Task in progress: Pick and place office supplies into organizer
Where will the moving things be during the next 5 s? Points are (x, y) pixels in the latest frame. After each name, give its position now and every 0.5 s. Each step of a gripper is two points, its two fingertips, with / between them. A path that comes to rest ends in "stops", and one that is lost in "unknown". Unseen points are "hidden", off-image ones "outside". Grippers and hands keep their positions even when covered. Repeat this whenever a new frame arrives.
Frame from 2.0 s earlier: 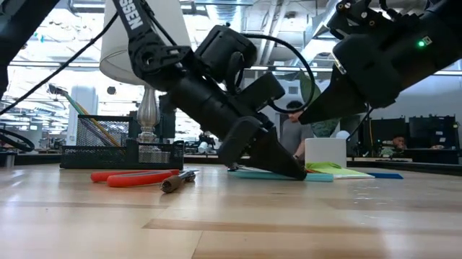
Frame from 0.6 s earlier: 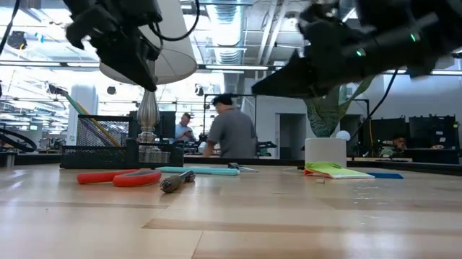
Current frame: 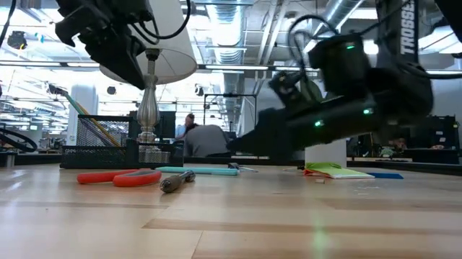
teal pen: (196, 170) (196, 170) (196, 170) (196, 170) (196, 170) hidden hidden (165, 65) (149, 99) (143, 101) (136, 101)
robot's left gripper: (145, 87)/(145, 87) (141, 90)/(141, 90) (134, 88)/(134, 88) (126, 83)/(126, 83) (127, 82)/(127, 82) (124, 80)/(124, 80) (107, 47)/(107, 47) (97, 15)/(97, 15) (77, 35)/(77, 35) stops
robot's right gripper: (227, 150)/(231, 149) (218, 179)/(223, 178) (222, 189)/(225, 187) (215, 193)/(217, 191) (215, 193)/(216, 192) (207, 150)/(208, 151) (212, 59)/(213, 60) (173, 59)/(174, 60) (156, 91)/(158, 93) (149, 95)/(151, 97) (145, 100)/(147, 101)

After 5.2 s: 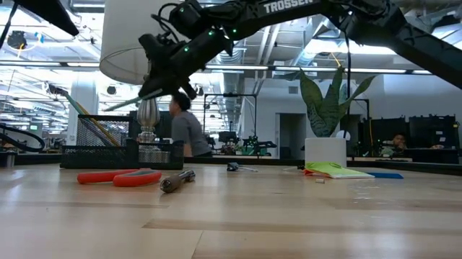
teal pen: (133, 101) (123, 97) (120, 93) (103, 74) (98, 64) (98, 66) (98, 67) (97, 69) (103, 79) (105, 86) (106, 90)
robot's left gripper: (77, 35)/(77, 35) (73, 37)/(73, 37) (91, 66)/(91, 69) (118, 77)/(121, 86) (111, 95)/(112, 100) (112, 97)/(112, 97) (111, 96)/(111, 96) stops
robot's right gripper: (140, 96)/(143, 98) (135, 91)/(138, 93) (130, 85)/(131, 87) (115, 67)/(116, 70) (104, 54)/(106, 57) (106, 58)/(108, 60) (108, 61)/(109, 63) (112, 68)/(114, 70) (113, 69)/(114, 71) (120, 81)/(122, 83) (116, 77)/(120, 82)

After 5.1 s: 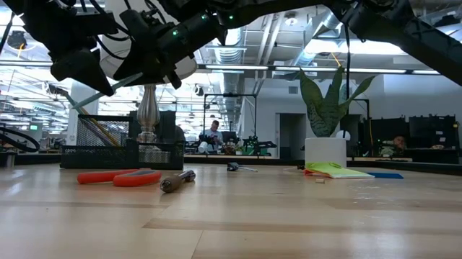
teal pen: (106, 91) (100, 93) (113, 66) (111, 86) (110, 105) (110, 125) (110, 133) stops
robot's left gripper: (112, 93)/(112, 93) (105, 95)/(105, 95) (117, 65)/(117, 65) (107, 82)/(108, 81) (113, 92)/(116, 91) (114, 109)/(123, 109) (129, 68)/(138, 70) (134, 67)/(138, 64) (93, 129)/(91, 128) (93, 163)/(91, 164) (108, 157)/(108, 159)
robot's right gripper: (115, 77)/(121, 82) (125, 55)/(134, 64) outside/(197, 9) outside outside outside outside outside (239, 36)/(241, 41) outside (267, 19)/(267, 33)

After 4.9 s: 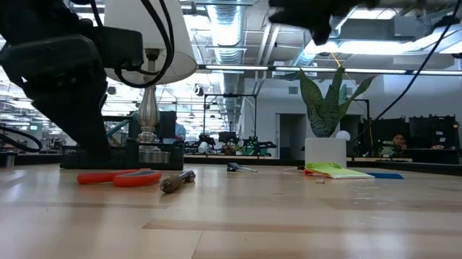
brown pen: (178, 181) (178, 181) (178, 181) (178, 181) (178, 181) (175, 181) (183, 181) (184, 181) (171, 146) (161, 77) (146, 25)
robot's left gripper: (107, 157)/(107, 159) (122, 152)/(119, 153) (101, 150)/(95, 148) (46, 151)/(38, 148) (42, 154)/(34, 152) (35, 155)/(28, 154) (29, 156)/(21, 154) (24, 156)/(17, 154) (43, 138)/(39, 135) (83, 15)/(83, 11) outside
robot's right gripper: (268, 4)/(268, 18) (253, 95)/(252, 107) (173, 153)/(162, 147) (179, 165)/(164, 155) (178, 153)/(160, 146) (168, 203)/(151, 193) (176, 214)/(169, 211) (174, 219)/(165, 215) (145, 172)/(143, 172) outside outside

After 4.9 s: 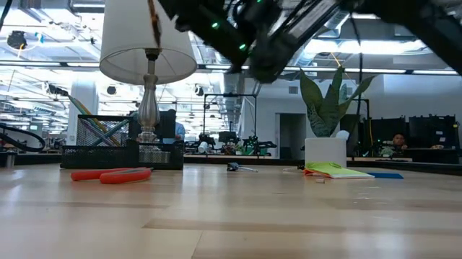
brown pen: (154, 17) (114, 61) (114, 98) (105, 126) (103, 132) stops
robot's left gripper: outside outside outside outside outside outside outside (74, 5)/outside (71, 38)/(71, 34) (68, 35)/(68, 32) (49, 30)/(48, 26)
robot's right gripper: outside (107, 31)/(108, 32) (102, 68)/(103, 69) (96, 85)/(100, 87) (109, 18)/(108, 24) outside outside (263, 11)/(260, 18) (202, 40)/(195, 42) (141, 107)/(132, 98) (126, 184)/(112, 171)

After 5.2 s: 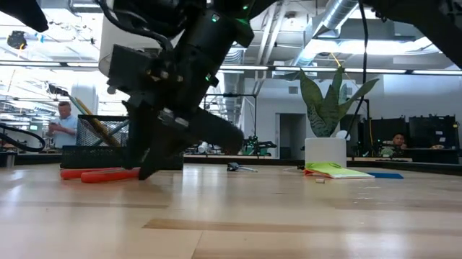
red-handled scissors: (103, 174) (100, 174) (106, 174) (120, 175) (131, 175) (130, 175) (113, 145) (64, 177) (54, 183) stops
robot's left gripper: (45, 29)/(44, 25) (44, 29)/(43, 25) (43, 28)/(42, 24) (40, 30)/(39, 25) (40, 30)/(39, 25) (38, 29)/(37, 25) (37, 27)/(36, 22) outside (9, 55)/outside (28, 125)/(25, 119) (63, 131)/(62, 126)
robot's right gripper: (141, 178)/(129, 169) (141, 176)/(127, 168) (115, 174)/(102, 164) (144, 177)/(130, 173) (126, 170)/(113, 165) (126, 184)/(117, 180) (93, 138)/(91, 139) outside outside outside (265, 18)/(265, 18)

